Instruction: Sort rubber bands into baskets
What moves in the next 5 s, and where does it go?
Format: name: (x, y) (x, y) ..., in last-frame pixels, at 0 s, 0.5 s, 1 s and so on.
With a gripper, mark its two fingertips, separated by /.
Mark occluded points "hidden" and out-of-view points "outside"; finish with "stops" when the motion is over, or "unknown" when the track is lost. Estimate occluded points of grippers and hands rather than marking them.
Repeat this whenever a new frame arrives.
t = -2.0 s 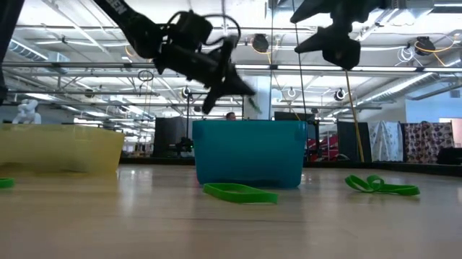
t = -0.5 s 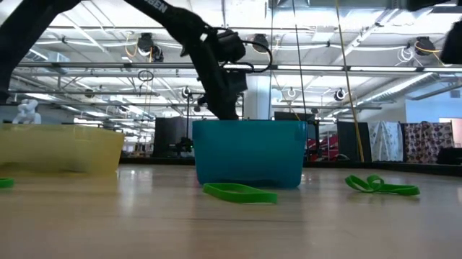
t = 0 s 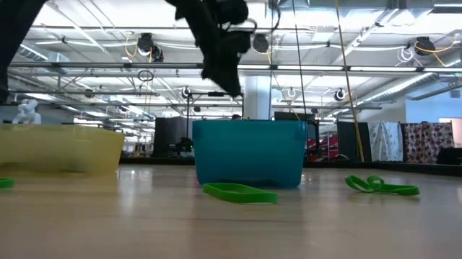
robot's left gripper: (235, 99)/(238, 96) (247, 80)/(251, 78) (286, 50)/(288, 41) outside outside outside outside outside outside outside (230, 50)/(230, 50)
robot's right gripper: outside outside outside outside outside outside outside outside outside outside (284, 4)/(284, 4)

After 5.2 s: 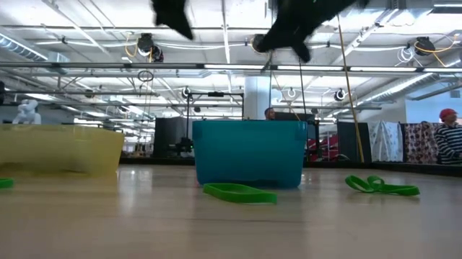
green rubber band: (4, 183) (4, 183) (4, 183) (4, 183) (4, 183) (4, 179) (1, 178) (61, 88) (205, 47) hidden hidden
robot's left gripper: (197, 40)/(197, 40) (130, 53)/(130, 53) (112, 67)/(112, 67) (95, 88)/(95, 88) (25, 116)/(22, 115) (9, 178)/outside outside (62, 95)/(62, 95) (205, 39)/(205, 39) (223, 113)/(223, 113) (219, 139)/(220, 139)
robot's right gripper: (259, 46)/(260, 46) (236, 121)/(237, 122) (235, 118)/(242, 124) (257, 108)/(263, 118) (295, 58)/(297, 73) (310, 51)/(317, 65) (320, 48)/(323, 61) (326, 47)/(324, 60) (339, 54)/(339, 64) (369, 84)/(383, 97) (405, 127)/(415, 144)

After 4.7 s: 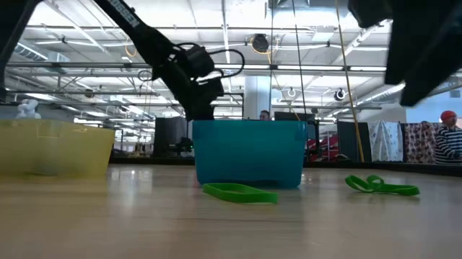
green rubber band: (381, 186) (381, 186) (381, 186) (380, 186) (399, 138) hidden hidden hidden hidden hidden hidden
robot's left gripper: (221, 135)/(221, 135) (216, 140)/(219, 140) (218, 114)/(223, 113) (214, 114)/(219, 110) (240, 83)/(240, 72) (298, 10)/outside outside outside outside outside outside
robot's right gripper: (387, 86)/(402, 105) (415, 155)/(424, 166) (382, 162)/(383, 168) (372, 179)/(366, 180) (367, 199)/(367, 199) (358, 5)/(358, 5) outside outside outside outside outside

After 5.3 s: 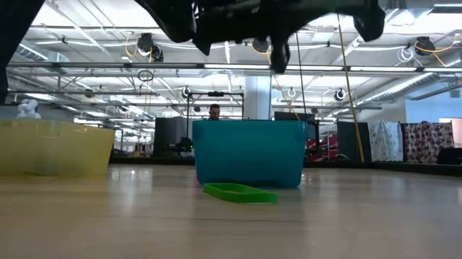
green rubber band: (240, 194) (240, 194) (240, 194) (240, 194) (240, 194) (240, 194) (240, 194) (240, 194) (237, 194) (252, 80) hidden
robot's left gripper: (335, 2)/(335, 2) (258, 102)/(258, 102) (224, 129)/(226, 128) (209, 135)/(214, 132) (214, 61)/(216, 51) (224, 34)/(206, 17) (267, 171)/(252, 173) (239, 191)/(220, 194) (221, 208)/(205, 213) (309, 52)/(309, 51) (255, 22)/(255, 22)
robot's right gripper: outside/(307, 7) (321, 6)/(327, 42) (286, 9)/(295, 49) outside/(293, 43) outside/(298, 37) outside/(302, 35) outside/(372, 20) outside/(391, 23) outside/(371, 31) outside/(372, 36) outside/(353, 42)

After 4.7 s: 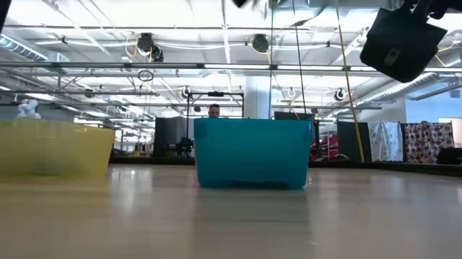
robot's left gripper: outside (240, 56)/(240, 56) (225, 112)/(225, 112) (229, 131)/(229, 131) (229, 117)/(230, 115) (209, 49)/(210, 45) (174, 49)/(175, 44) (145, 50)/(146, 43) (135, 71)/(136, 64) (130, 89)/(131, 82) (131, 89)/(130, 82)
robot's right gripper: outside/(371, 37) outside/(325, 40) (274, 22)/(283, 53) (258, 42)/(269, 65) (262, 37)/(267, 54) (290, 11)/(293, 27) (317, 25)/(317, 26) (343, 24)/(343, 24) (343, 56)/(343, 56) (351, 68)/(351, 68) (353, 75)/(353, 75)

